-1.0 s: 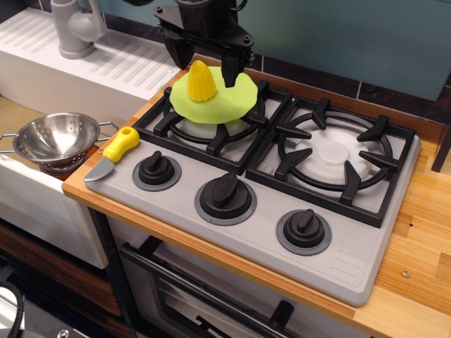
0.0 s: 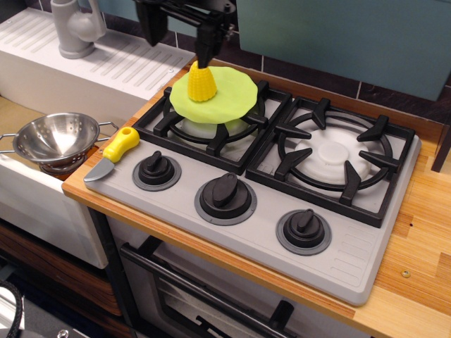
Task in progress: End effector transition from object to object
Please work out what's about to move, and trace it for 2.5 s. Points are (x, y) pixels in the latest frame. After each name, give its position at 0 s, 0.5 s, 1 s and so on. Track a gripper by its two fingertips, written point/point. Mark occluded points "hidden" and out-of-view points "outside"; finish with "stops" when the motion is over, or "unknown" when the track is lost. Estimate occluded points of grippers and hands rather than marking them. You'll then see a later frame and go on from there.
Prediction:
black robot gripper: (154, 45)/(202, 68) (112, 66)/(160, 89) (98, 111)/(142, 135) (96, 125)/(139, 147) (94, 139)/(135, 159) (97, 137)/(137, 156)

